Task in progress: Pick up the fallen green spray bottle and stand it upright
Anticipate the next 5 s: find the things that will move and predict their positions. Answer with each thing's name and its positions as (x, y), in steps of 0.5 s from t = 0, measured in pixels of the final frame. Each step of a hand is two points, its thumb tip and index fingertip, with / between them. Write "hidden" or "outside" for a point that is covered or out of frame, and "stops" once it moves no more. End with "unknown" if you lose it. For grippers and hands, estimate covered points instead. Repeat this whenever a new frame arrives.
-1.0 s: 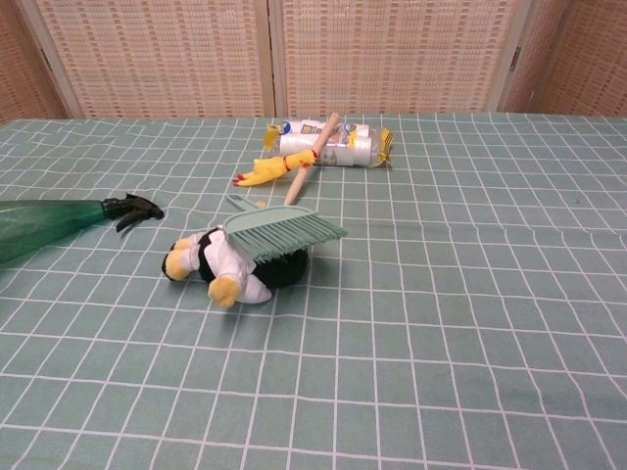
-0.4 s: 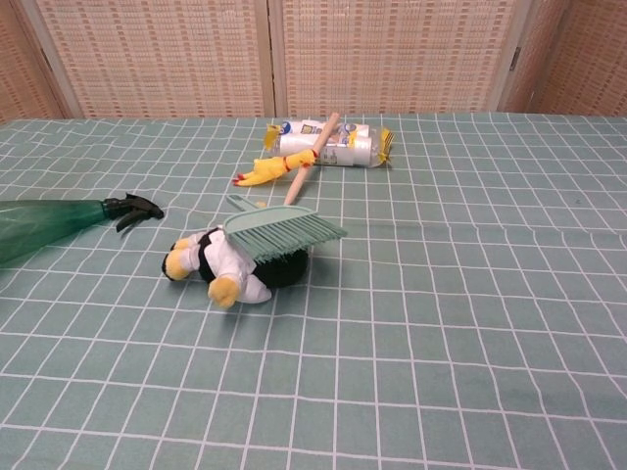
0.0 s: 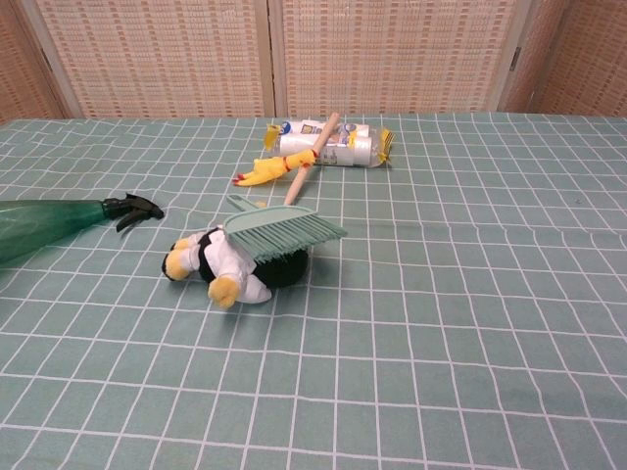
green spray bottle: (45, 226) (45, 226) (45, 226) (45, 226) (45, 226) (45, 226) (44, 224) (52, 217) (76, 173) (105, 95) (135, 63)
five-fingered robot hand: outside (31, 151)/(37, 59) (72, 176)/(94, 161) (81, 206)/(97, 172) (93, 219)/(103, 186) (82, 219)/(91, 187) (74, 220)/(80, 190) (85, 214)/(86, 183) (102, 153)/(105, 122) (138, 44)/(125, 20) (120, 8)/(112, 0)

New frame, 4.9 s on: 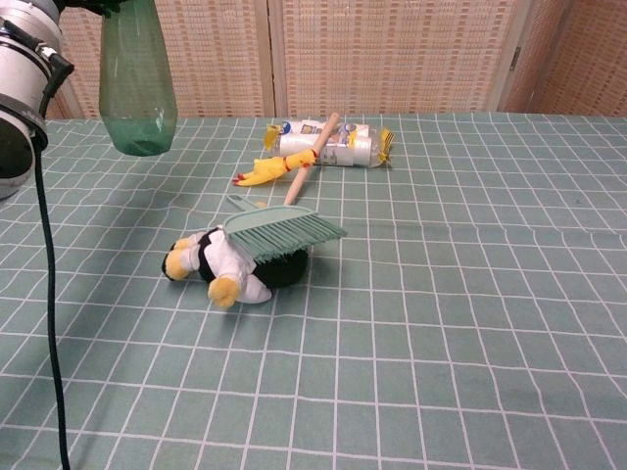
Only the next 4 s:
green spray bottle: (134, 62) (136, 66) (153, 73) (145, 94) (157, 113) (160, 120) (172, 121) stops
five-fingered robot hand: (120, 9)/(114, 0) (121, 7)/(107, 0) (130, 4)/(110, 0) (124, 24)/(101, 7) (129, 34)/(120, 10) (145, 38)/(146, 15) (162, 59)/(161, 23) (133, 91)/(115, 32) (77, 99)/(82, 50)

